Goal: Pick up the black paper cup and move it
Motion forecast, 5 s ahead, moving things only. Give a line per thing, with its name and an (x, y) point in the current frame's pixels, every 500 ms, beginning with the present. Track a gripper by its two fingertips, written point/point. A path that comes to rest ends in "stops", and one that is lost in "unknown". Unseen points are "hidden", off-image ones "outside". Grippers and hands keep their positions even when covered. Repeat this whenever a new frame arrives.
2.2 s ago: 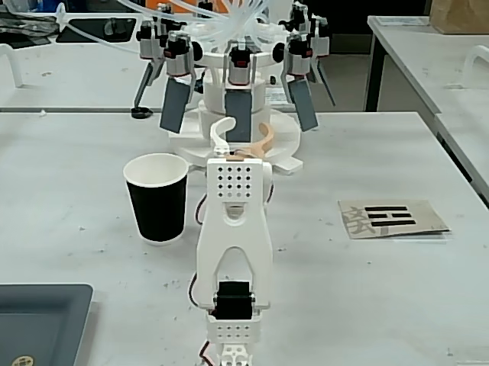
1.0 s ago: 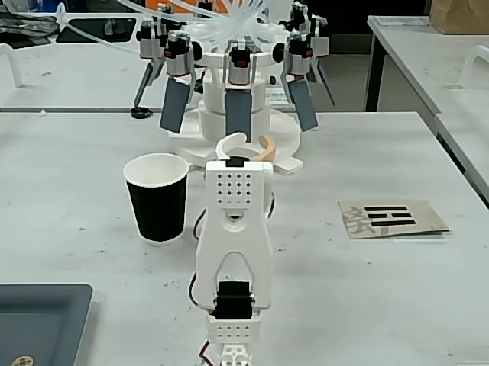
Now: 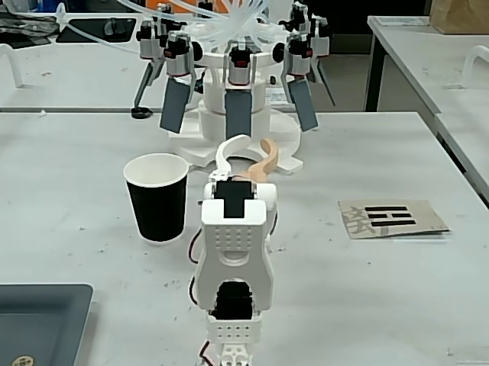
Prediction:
white and tan robot gripper: (248, 138)/(264, 141) (239, 143)/(254, 146) (228, 150)/(241, 153) (171, 143)/(232, 141) (128, 159)/(221, 145) (115, 176)/(212, 156) (115, 186)/(210, 166) (114, 196)/(208, 175) (112, 193)/(202, 171) (103, 191)/(191, 168) (108, 187)/(187, 168)

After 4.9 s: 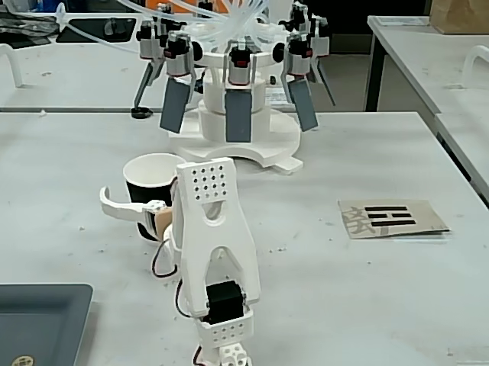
black paper cup: (157, 197) (158, 197) (165, 196) (167, 192) (170, 187) (183, 183) (203, 181) (224, 178) (235, 163) (238, 150) (238, 143)
white and tan robot gripper: (104, 189)/(187, 168) (127, 180)/(187, 168) (147, 173)/(187, 167) (151, 169)/(189, 164) (153, 164)/(192, 159) (166, 160)/(206, 156) (190, 157)/(227, 155) (213, 154)/(248, 153) (226, 140)/(258, 142) (230, 128)/(261, 131) (231, 122)/(261, 125)

